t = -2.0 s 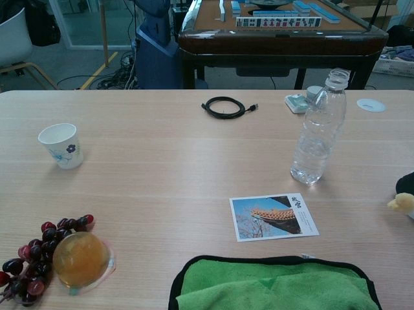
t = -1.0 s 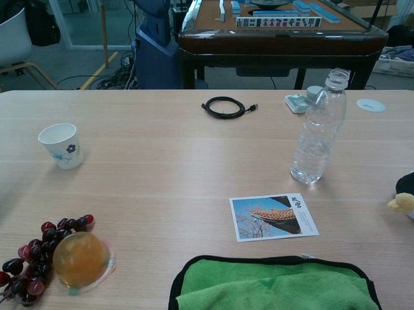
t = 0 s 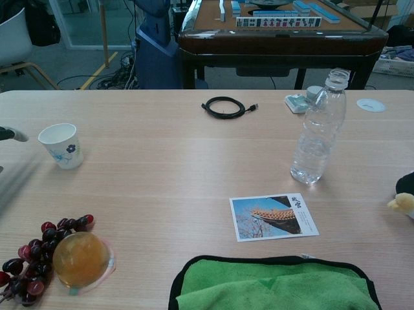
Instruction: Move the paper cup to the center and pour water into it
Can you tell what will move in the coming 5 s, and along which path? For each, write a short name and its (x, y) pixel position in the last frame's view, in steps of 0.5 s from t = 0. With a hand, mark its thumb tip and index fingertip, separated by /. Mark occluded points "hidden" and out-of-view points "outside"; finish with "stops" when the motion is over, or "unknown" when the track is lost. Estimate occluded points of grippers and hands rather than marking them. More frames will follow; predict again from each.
white paper cup: (61, 146) (64, 146) (78, 144) (106, 142) (132, 140) (153, 140) (169, 141) (193, 143) (220, 146) (233, 146) (237, 145)
left robot hand: (2, 169)/(27, 139) (20, 167)/(41, 140) (41, 167)/(60, 140) (68, 167)/(89, 141) (94, 166)/(116, 140) (115, 165)/(137, 139) (132, 165)/(153, 139) (155, 169)/(177, 143) (180, 178)/(203, 151) (194, 182)/(218, 155) (181, 174)/(206, 144)

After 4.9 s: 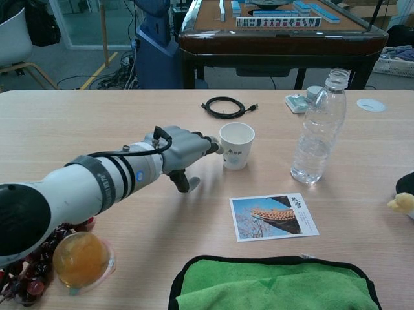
left robot hand: (198, 179)/(223, 150) (113, 153)/(142, 119) (19, 149)/(43, 111) outside outside outside outside outside outside outside outside
right robot hand: outside outside outside outside outside (398, 140)/(390, 75) (374, 143)/(367, 83) (356, 149)/(349, 92) (330, 159)/(324, 107) (317, 161)/(315, 112) (311, 155)/(315, 111)

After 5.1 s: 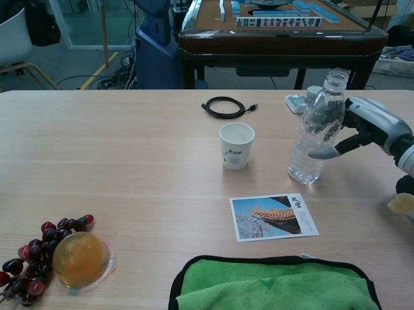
white paper cup: (237, 145) (237, 145) (237, 145) (237, 145) (237, 145) (237, 145) (237, 145) (232, 147) stops
clear plastic water bottle: (318, 130) (314, 106) (314, 83) (316, 88) (303, 101) (296, 102) (293, 101) (288, 103) (284, 100) (285, 94) (285, 94)
right robot hand: (309, 154)/(315, 110) (304, 132)/(312, 86) (309, 109)/(308, 64) (317, 109)/(304, 65) (309, 118)/(286, 81) (308, 118)/(278, 85) (308, 117)/(274, 88) (303, 118)/(267, 92) (300, 115)/(262, 90) (301, 109)/(263, 85) (300, 110)/(262, 86)

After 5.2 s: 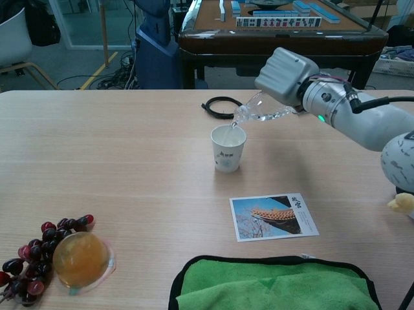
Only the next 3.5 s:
clear plastic water bottle: (284, 96) (281, 112) (273, 108) (283, 106) (290, 111) (289, 117) (285, 115) (285, 115)
right robot hand: (299, 113)/(262, 87) (293, 130)/(268, 100) (273, 129)/(265, 94) (277, 128)/(275, 91) (282, 134)/(285, 95) (290, 140)/(289, 94) (316, 134)/(307, 76) outside

